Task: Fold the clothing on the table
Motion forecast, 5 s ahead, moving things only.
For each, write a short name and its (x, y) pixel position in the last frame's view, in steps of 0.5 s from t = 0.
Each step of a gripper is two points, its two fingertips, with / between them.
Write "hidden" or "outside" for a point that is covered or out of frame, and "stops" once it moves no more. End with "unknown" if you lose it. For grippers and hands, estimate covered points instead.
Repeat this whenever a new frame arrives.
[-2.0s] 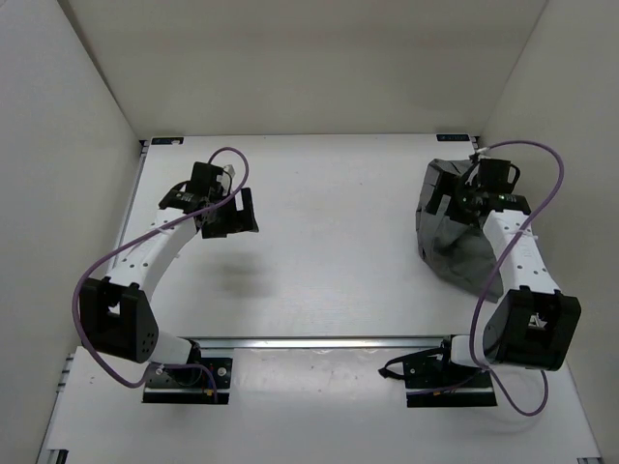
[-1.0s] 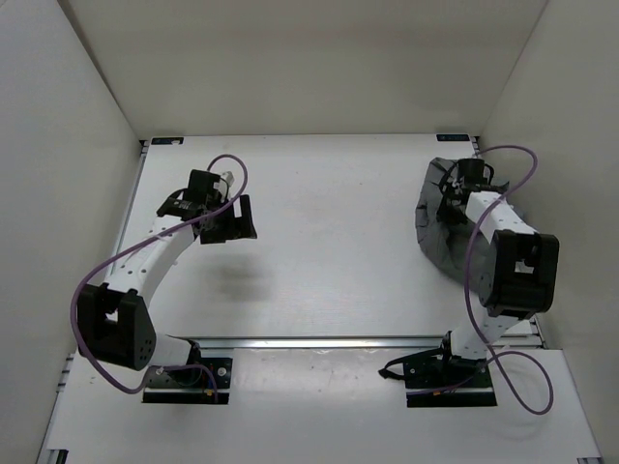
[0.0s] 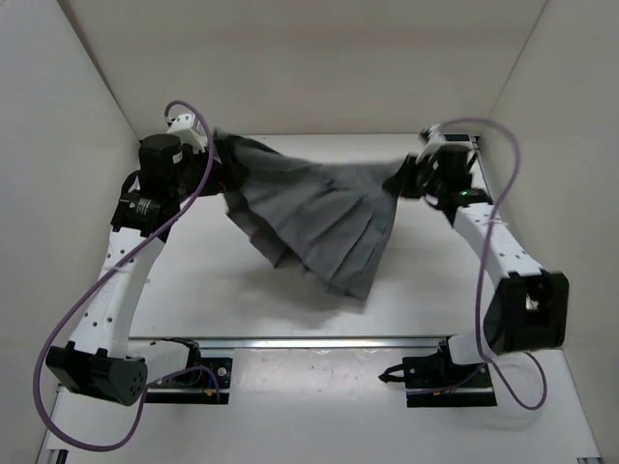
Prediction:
grey pleated skirt: (315, 213) (323, 262) (350, 245) (364, 254) (367, 251) (367, 250) (369, 249) (370, 250) (368, 235) (355, 180) (336, 150)
robot's left gripper: (215, 174)/(246, 171) (241, 227)/(268, 222) (257, 202)/(285, 201) (285, 174)/(309, 175) (312, 182)/(333, 181) (312, 177)/(331, 175) (327, 186)/(345, 185) (334, 192)/(342, 190) (335, 193)/(335, 193) (310, 99)/(310, 99) (295, 198)/(295, 198)
robot's right gripper: (383, 187)/(384, 188) (388, 240)/(390, 240) (393, 221)/(395, 221) (400, 212)/(427, 219) (411, 205)/(437, 216) (417, 201)/(443, 211) (416, 196)/(435, 203) (416, 197)/(428, 202) (420, 197)/(422, 198) (414, 102)/(416, 102) (396, 189)/(398, 189)

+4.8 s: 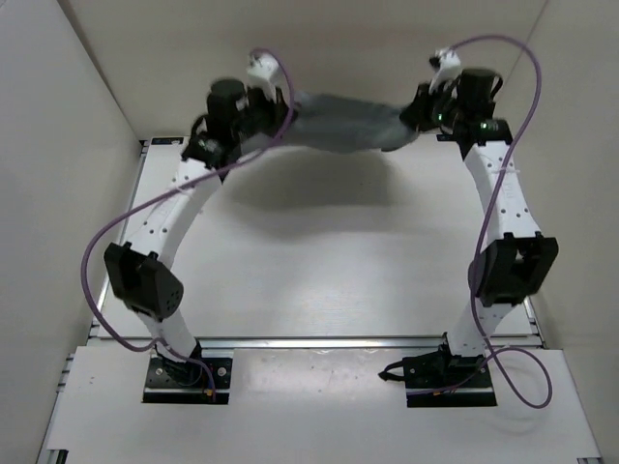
grey pleated skirt: (336, 126) (336, 205) (333, 223) (327, 197) (322, 204) (319, 235) (318, 234) (317, 233) (317, 231) (316, 229) (313, 226)
robot's left gripper: (296, 114)/(296, 114) (279, 217)/(279, 217) (296, 184)/(296, 184) (294, 123)/(294, 123) (273, 221)/(273, 221) (264, 222)/(265, 222) (238, 198)/(265, 195) (263, 246)/(263, 246) (266, 248)/(271, 248) (255, 227)/(270, 225) (266, 230)/(278, 230)
robot's right gripper: (403, 115)/(405, 115) (387, 219)/(389, 220) (391, 200)/(393, 201) (407, 122)/(409, 122) (379, 213)/(381, 213) (360, 201)/(366, 202) (374, 185)/(397, 189) (368, 233)/(379, 235) (382, 230)/(409, 240) (388, 245)/(414, 258) (377, 228)/(399, 240)

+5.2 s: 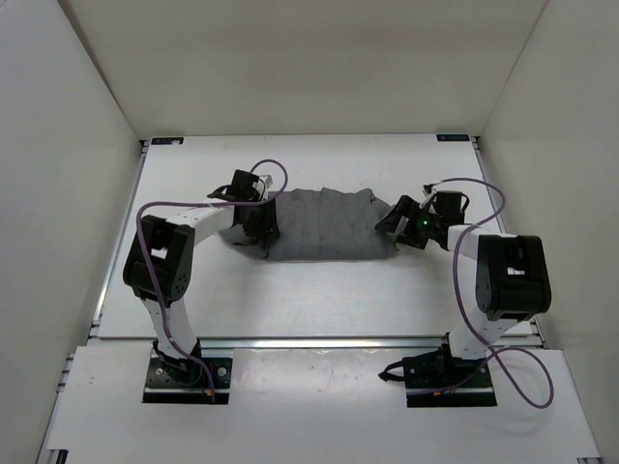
grey pleated skirt: (311, 225) (312, 220) (320, 217) (330, 219) (326, 224) (317, 227) (305, 227) (303, 227) stops
robot's left gripper: (267, 234)/(278, 234) (270, 233)/(277, 232) (289, 229)/(290, 229) (330, 238)/(330, 238) (326, 241)/(327, 240) (317, 241)/(319, 240) (275, 213)/(280, 199) (271, 223)/(278, 214) (262, 233)/(265, 230) (242, 223)/(250, 216) (286, 218)/(286, 218)
robot's right gripper: (377, 226)/(397, 238) (373, 218)/(382, 222) (379, 218)/(381, 218) (330, 196)/(333, 196) (310, 220)/(312, 220) (291, 219)/(306, 219) (313, 193)/(324, 193) (333, 211)/(340, 211) (306, 212)/(313, 210) (263, 234)/(272, 229) (331, 193)/(332, 192)

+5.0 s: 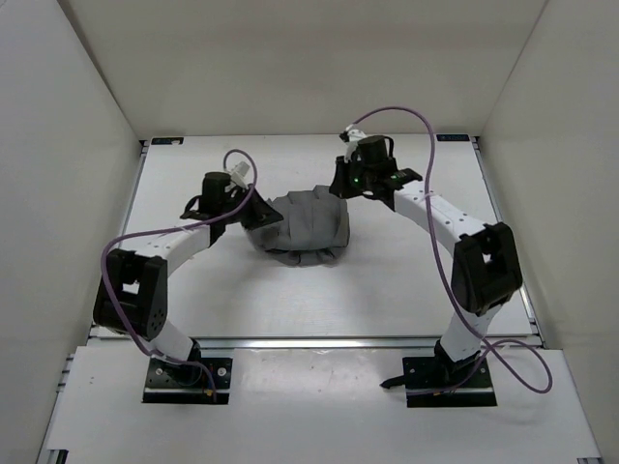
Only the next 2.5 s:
robot's left gripper: (282, 217)/(282, 217) (275, 251)/(275, 251) (253, 232)/(271, 224) (224, 237)/(252, 232) (230, 267)/(256, 260) (233, 265)/(258, 257)
robot's right gripper: (329, 191)/(330, 191) (330, 236)/(331, 236) (343, 208)/(354, 209) (373, 217)/(396, 220) (377, 230)/(402, 232) (376, 233)/(400, 234)

